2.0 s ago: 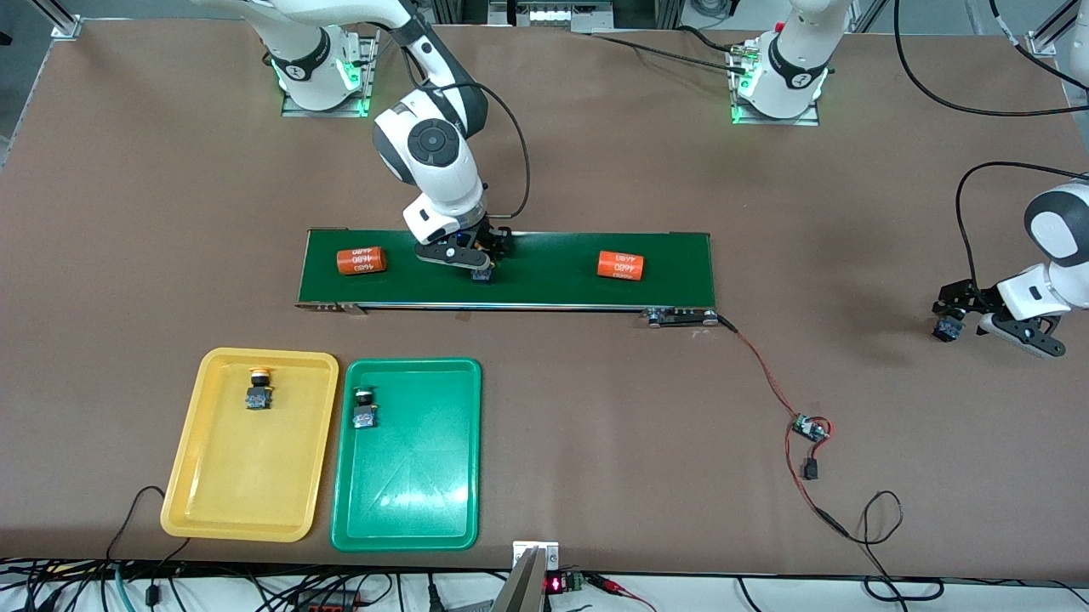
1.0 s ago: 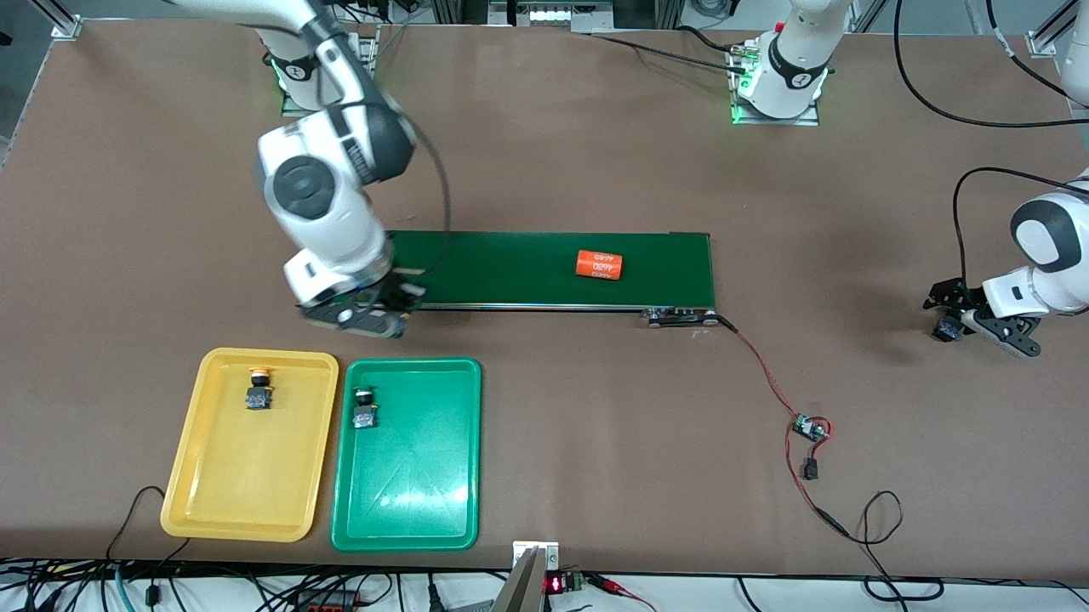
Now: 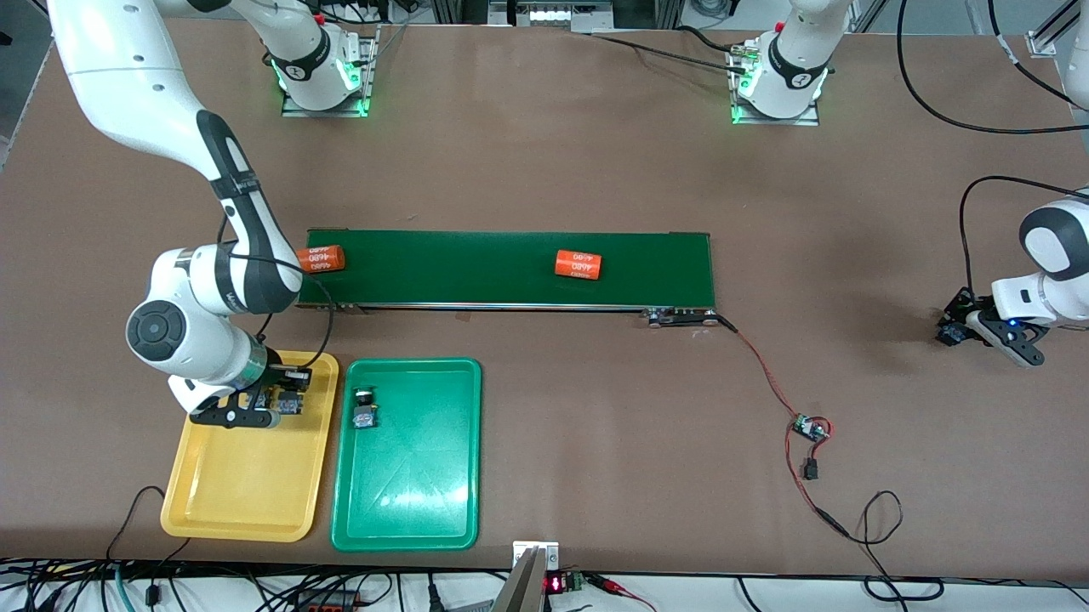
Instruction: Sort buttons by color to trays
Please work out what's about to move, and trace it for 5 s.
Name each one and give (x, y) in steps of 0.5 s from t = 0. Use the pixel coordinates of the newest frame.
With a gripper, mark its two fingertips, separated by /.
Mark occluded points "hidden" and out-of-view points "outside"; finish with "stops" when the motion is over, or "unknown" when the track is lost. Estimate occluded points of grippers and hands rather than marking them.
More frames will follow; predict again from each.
green-capped push button: (951, 328) (905, 313) hidden hidden hidden hidden hidden hidden (639, 264) (628, 264) (618, 264)
orange cylinder: (320, 258) (310, 258) (295, 257) hidden (260, 289) stops
orange cylinder: (578, 265) (569, 265) (557, 264) (546, 264) (536, 264) (526, 264) (516, 264) (506, 264) (496, 264) (486, 264) (477, 264)
robot's left gripper: (943, 323)/(958, 336) (898, 305)/(913, 318) (815, 270)/(835, 281) (741, 268)/(762, 276) (686, 269)/(706, 275) (660, 273)/(679, 279) (644, 263)/(663, 269) (636, 265)/(672, 276) (681, 288)/(731, 298) (819, 298)/(876, 294) (938, 267)/(1002, 262)
robot's right gripper: (285, 385)/(302, 386) (286, 398)/(302, 398) (273, 399)/(302, 400) (281, 384)/(327, 387) (309, 334)/(359, 340) (337, 276)/(388, 283) (333, 244)/(382, 250) (343, 240)/(392, 247) (346, 240)/(395, 247) stops

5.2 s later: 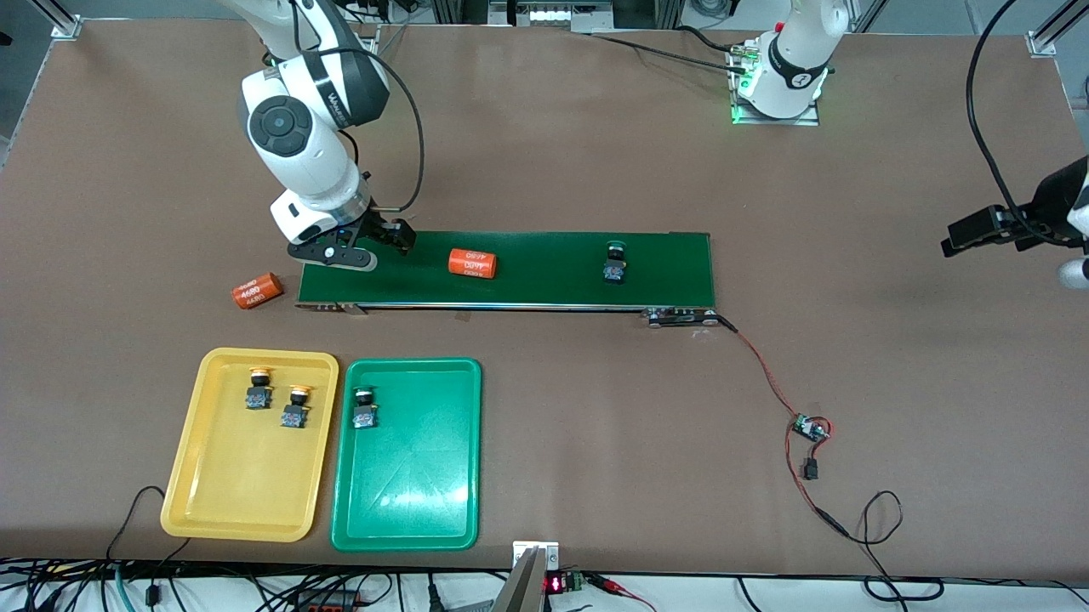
green-capped push button: (614, 264) (605, 264) (594, 264) (584, 264) (573, 264) (562, 264) (553, 264) (542, 264) (531, 264) (521, 264) (511, 264)
orange cylinder: (473, 264) (463, 264) (453, 264) (442, 264) (431, 264) (421, 263) (410, 262) (400, 262) (390, 262) (380, 262) (369, 262)
robot's left gripper: (945, 251)/(1012, 246) (938, 253)/(1005, 249) (946, 250)/(1014, 246) (950, 237)/(1019, 235) (951, 236)/(1021, 235) (951, 237)/(1021, 236) (952, 237)/(1022, 236) (955, 237)/(1025, 236) (971, 241)/(1041, 237) stops
robot's right gripper: (354, 245)/(402, 252) (408, 231)/(454, 240) (433, 238)/(479, 247) (438, 240)/(484, 248) (438, 240)/(484, 249) (440, 240)/(486, 249) (447, 243)/(493, 251) (449, 242)/(494, 251) (454, 243)/(500, 251) stops

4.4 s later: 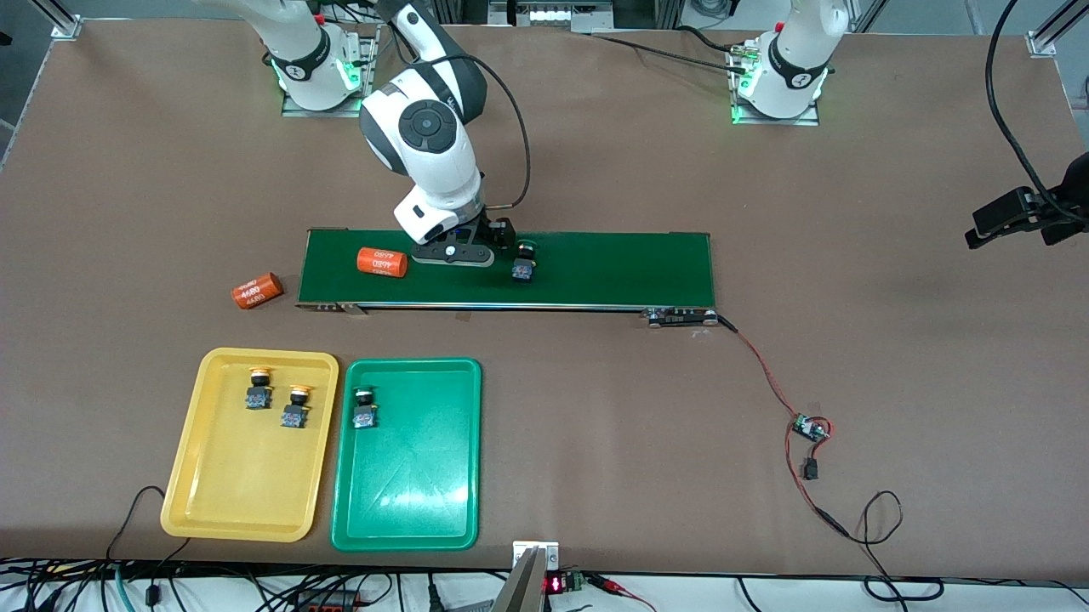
green-capped push button: (524, 264) (513, 264) (503, 264) (491, 264) (483, 265) (477, 265) (462, 277) (424, 310) (374, 349) (374, 375) (400, 391)
orange cylinder: (383, 262) (372, 262) (361, 262) (352, 262) (341, 262) (331, 261) (321, 260) (309, 260) hidden (272, 247) (274, 247)
robot's left gripper: (970, 242)/(1040, 239) (969, 243)/(1040, 240) (963, 243)/(1033, 241) (963, 243)/(1033, 241) (963, 243)/(1033, 241) (951, 255)/(1020, 253) (943, 252)/(1012, 252) stops
robot's right gripper: (451, 249)/(498, 253) (449, 251)/(496, 253) (451, 252)/(497, 254) (451, 251)/(497, 254) (454, 250)/(499, 252) (465, 253)/(490, 254) (464, 262)/(480, 263) (426, 296)/(444, 296) (357, 349)/(375, 346) (365, 379)/(382, 375) (391, 388)/(407, 384)

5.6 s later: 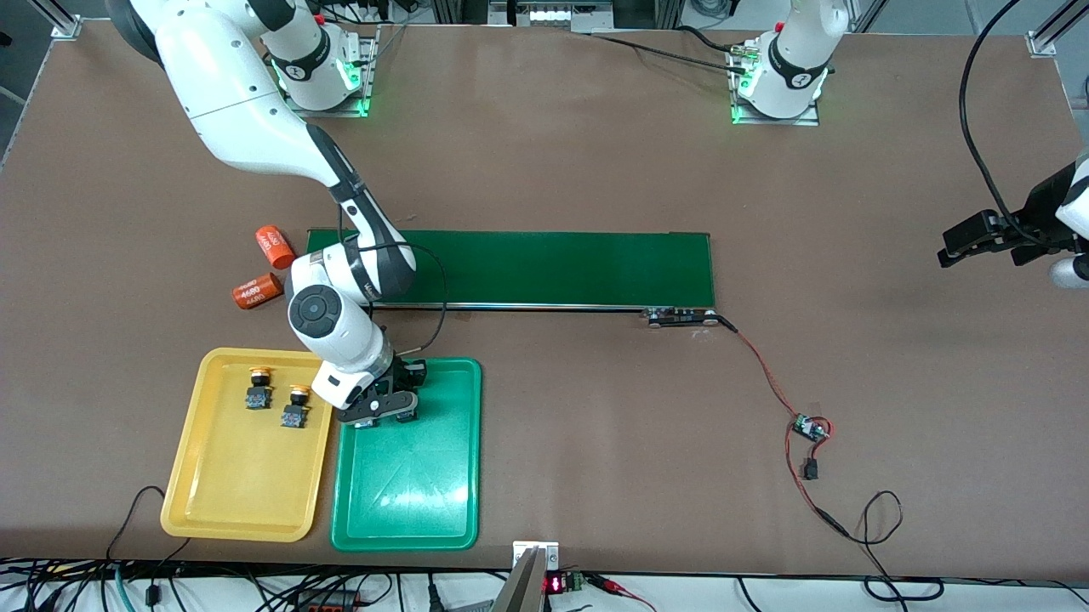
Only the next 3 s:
robot's left gripper: (942, 261)/(1010, 259) (937, 247)/(1005, 247) (936, 246)/(1004, 245) (939, 246)/(1007, 245) (939, 245)/(1008, 244) (939, 236)/(1007, 235) (938, 236)/(1007, 235)
robot's right gripper: (395, 395)/(411, 391) (388, 401)/(417, 394) (368, 403)/(413, 393) (255, 344)/(310, 338) (157, 284)/(220, 281) (122, 230)/(188, 231) (115, 243)/(178, 245)

